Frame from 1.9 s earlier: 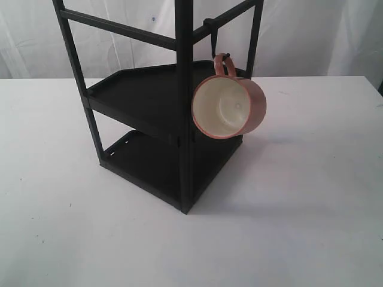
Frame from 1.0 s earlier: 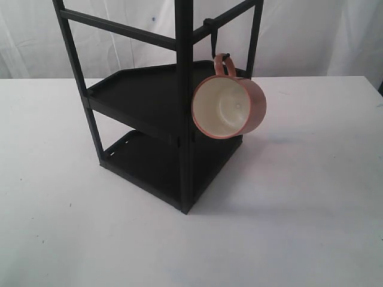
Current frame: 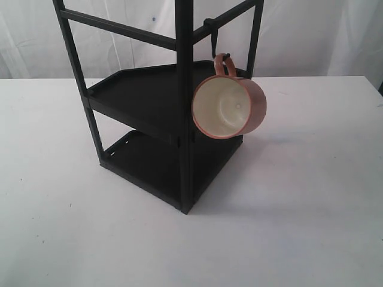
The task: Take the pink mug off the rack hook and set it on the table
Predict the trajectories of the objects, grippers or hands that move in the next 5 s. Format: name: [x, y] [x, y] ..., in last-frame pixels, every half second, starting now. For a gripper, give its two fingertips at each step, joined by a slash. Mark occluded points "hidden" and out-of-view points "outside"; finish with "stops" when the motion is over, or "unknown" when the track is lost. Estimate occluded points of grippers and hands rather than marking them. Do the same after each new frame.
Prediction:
robot's right gripper: outside outside outside outside [346, 189]/[346, 189] [333, 279]/[333, 279] [312, 200]/[312, 200] [242, 56]/[246, 54] [231, 95]/[275, 74] [223, 103]/[265, 81] [236, 106]/[278, 87]

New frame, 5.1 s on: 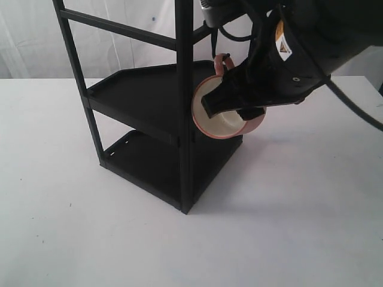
pink mug: [229, 106] [229, 106] [229, 106] [229, 104] [229, 102] [231, 101] [249, 105] [263, 117] [290, 184] [281, 187] [273, 191]
robot's right gripper: [236, 107]/[277, 89] [239, 106]/[265, 97] [241, 104]/[260, 97] [252, 98]/[258, 96] [253, 98]/[256, 97] [257, 95]/[261, 94] [279, 97]/[282, 96] [296, 109]/[300, 108] [315, 171]/[318, 169] [341, 195]/[343, 194] [295, 178]/[298, 177]

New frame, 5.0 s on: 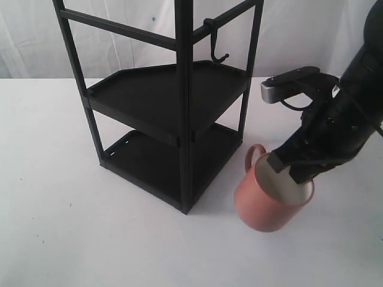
pink mug: [273, 191] [252, 175] [245, 180] [270, 188] [255, 189] [252, 196] [250, 193] [247, 198] stops
robot's right gripper: [295, 178]/[298, 177] [276, 166]/[278, 166] [267, 172]/[269, 171] [288, 176]/[291, 175] [274, 175]/[276, 174] [271, 182]/[274, 180] [270, 180]/[272, 179] [264, 182]/[273, 177] [280, 144]/[289, 139] [360, 129]/[360, 129] outside

